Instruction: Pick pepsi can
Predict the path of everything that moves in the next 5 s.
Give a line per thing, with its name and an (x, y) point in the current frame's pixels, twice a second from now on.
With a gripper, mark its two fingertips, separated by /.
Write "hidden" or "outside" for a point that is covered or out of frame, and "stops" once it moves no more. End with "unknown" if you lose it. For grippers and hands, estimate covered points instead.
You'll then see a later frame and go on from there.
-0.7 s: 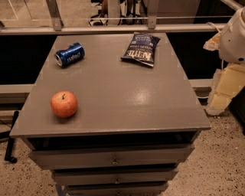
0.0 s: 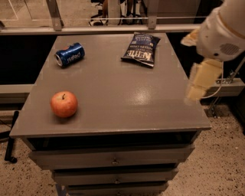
robot gripper: (190, 103)/(182, 42) (164, 91)/(156, 35) (138, 80)/(129, 27) (115, 69)/(107, 20) (101, 61)/(95, 14) (87, 56)/(85, 11) (77, 59)/(78, 16) (70, 63)/(72, 22) (65, 68)/(67, 27) (62, 70)/(63, 38) (63, 64)/(63, 43)

